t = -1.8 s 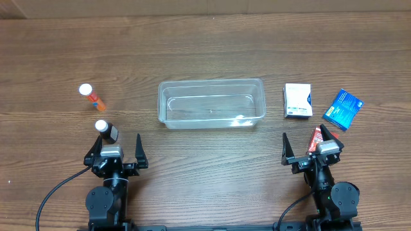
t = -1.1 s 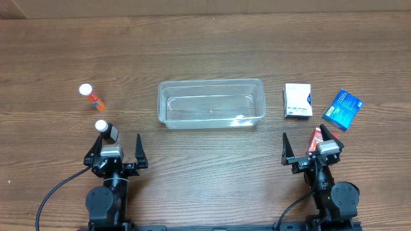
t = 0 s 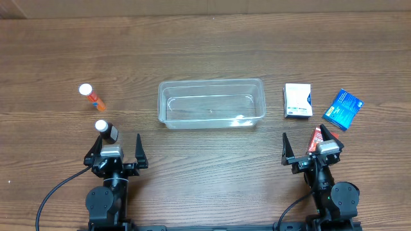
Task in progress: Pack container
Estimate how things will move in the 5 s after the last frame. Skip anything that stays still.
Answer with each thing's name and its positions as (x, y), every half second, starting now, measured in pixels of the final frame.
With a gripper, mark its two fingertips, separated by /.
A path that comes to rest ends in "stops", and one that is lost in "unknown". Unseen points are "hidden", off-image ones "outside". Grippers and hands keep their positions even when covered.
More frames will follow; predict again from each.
dark bottle with white cap: (107, 131) (107, 131) (107, 131) (107, 131) hidden hidden (107, 131) (107, 131) (107, 131) (122, 113) (137, 94)
robot's left gripper: (102, 137)/(137, 136) (102, 137)/(138, 136) (106, 138)/(140, 136) (96, 130)/(133, 125) (91, 142)/(129, 136) (86, 135)/(119, 125) (87, 131)/(119, 122) (93, 135)/(118, 128) (100, 132)/(110, 129) (103, 130)/(112, 127) (132, 91)/(141, 90)
robot's right gripper: (285, 134)/(320, 127) (285, 134)/(320, 127) (284, 134)/(315, 131) (290, 121)/(323, 123) (294, 115)/(328, 120) (292, 116)/(325, 123) (322, 117)/(352, 135) stops

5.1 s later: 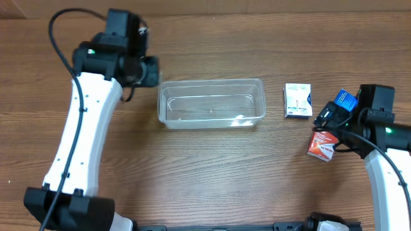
dark bottle with white cap: hidden (178, 91) (178, 103) (178, 103) (175, 104) (172, 104) (169, 103) (164, 101) stops
robot's left gripper: (143, 77)/(152, 77) (173, 86)/(181, 86) (173, 99)/(181, 100) (173, 99)/(181, 100) (172, 100)/(180, 101) (167, 98)/(179, 99) (159, 98)/(186, 100) (153, 77)/(186, 80) (89, 72)/(133, 64) (54, 95)/(86, 75) (71, 96)/(99, 80)

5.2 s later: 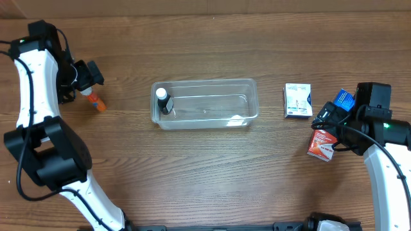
orange tube with white cap: (92, 97) (92, 97) (92, 97) (94, 101) (106, 92) (133, 94) (165, 110) (166, 113) (164, 117) stops
robot's left gripper: (75, 99)/(103, 83) (82, 100)/(105, 89) (84, 102)/(103, 92) (90, 97)/(95, 95) (94, 93)/(99, 91) (138, 95)/(145, 95) (160, 106)/(166, 106) (165, 110)/(170, 111) (158, 116)/(176, 116) (156, 117)/(173, 117) (150, 86)/(172, 86)

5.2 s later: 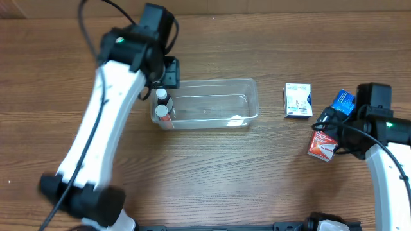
white box: (298, 101) (298, 101) (298, 101) (300, 102) (302, 103) (301, 103) (304, 96) (278, 84) (250, 97) (234, 104) (233, 104)
robot's left gripper: (147, 80)/(172, 80) (84, 104)/(122, 89) (83, 106)/(120, 90) stops
robot's right gripper: (319, 124)/(349, 143) (326, 56)/(361, 68) (295, 86)/(324, 89) (291, 98)/(320, 98) (287, 106)/(315, 107) (288, 106)/(312, 108) (293, 98)/(314, 100) (259, 87)/(284, 85) (221, 103)/(244, 100) (222, 107)/(245, 104) (221, 103)/(248, 99)

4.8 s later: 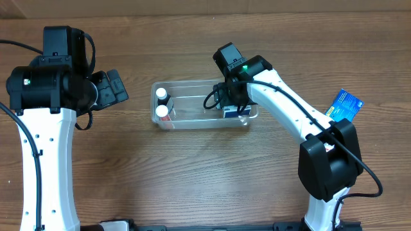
blue box: (343, 110) (343, 110) (343, 110) (343, 110) (343, 110) (343, 111) (343, 112) (338, 107) (300, 85) (216, 87) (207, 103)
robot's right gripper: (223, 103)/(246, 100) (221, 104)/(250, 99) (290, 44)/(327, 54) (350, 82)/(375, 103) (334, 101)/(358, 120) (333, 104)/(355, 121) (334, 107)/(353, 120) (332, 106)/(350, 119) (291, 70)/(315, 77) (202, 87)/(226, 85) (195, 100)/(217, 99)

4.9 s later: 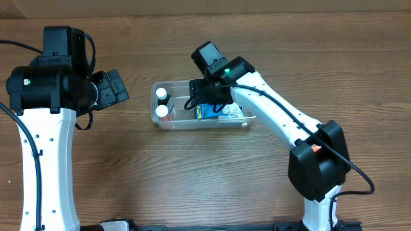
red box: (323, 144) (323, 144) (323, 144) (323, 144) (323, 144) (323, 144) (323, 144) (323, 145) (320, 144) (301, 121) (283, 99)
robot's right gripper: (195, 100)/(217, 98) (192, 101)/(220, 100) (198, 100)/(229, 98) (324, 68)/(356, 88) (321, 119)/(348, 137) (315, 127)/(341, 144) (309, 136)/(335, 153) (313, 137)/(332, 150) (314, 138)/(330, 148) (300, 119)/(318, 128) (239, 84)/(259, 84)

